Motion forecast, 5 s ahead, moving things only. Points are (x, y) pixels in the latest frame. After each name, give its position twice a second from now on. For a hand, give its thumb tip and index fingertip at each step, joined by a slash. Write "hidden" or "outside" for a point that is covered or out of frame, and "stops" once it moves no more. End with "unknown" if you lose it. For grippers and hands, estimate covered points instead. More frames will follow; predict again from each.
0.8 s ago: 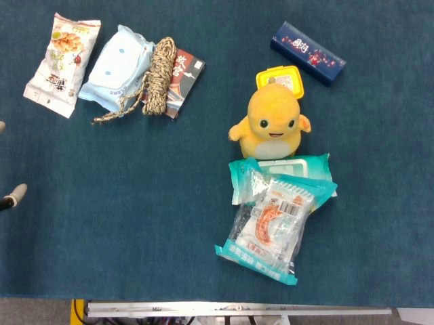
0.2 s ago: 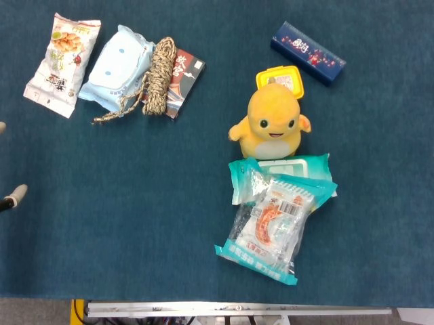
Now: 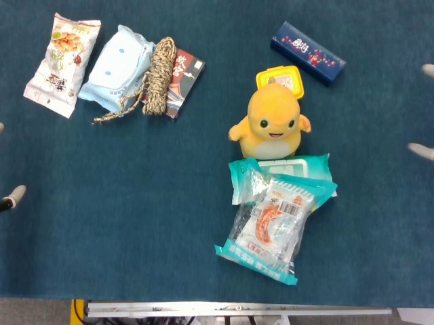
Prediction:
left robot hand: (23, 188)/(2, 126) (20, 189)/(0, 128) (16, 190)/(0, 129) (10, 192)/(0, 131) stops
right robot hand: (410, 146)/(424, 68) (334, 137)/(325, 70) (277, 144)/(262, 80) (240, 144)/(223, 85) (241, 137)/(229, 83) (245, 125)/(234, 67) (233, 145)/(218, 89) (243, 128)/(233, 74) (259, 108)/(252, 52) (324, 104)/(325, 35) outside

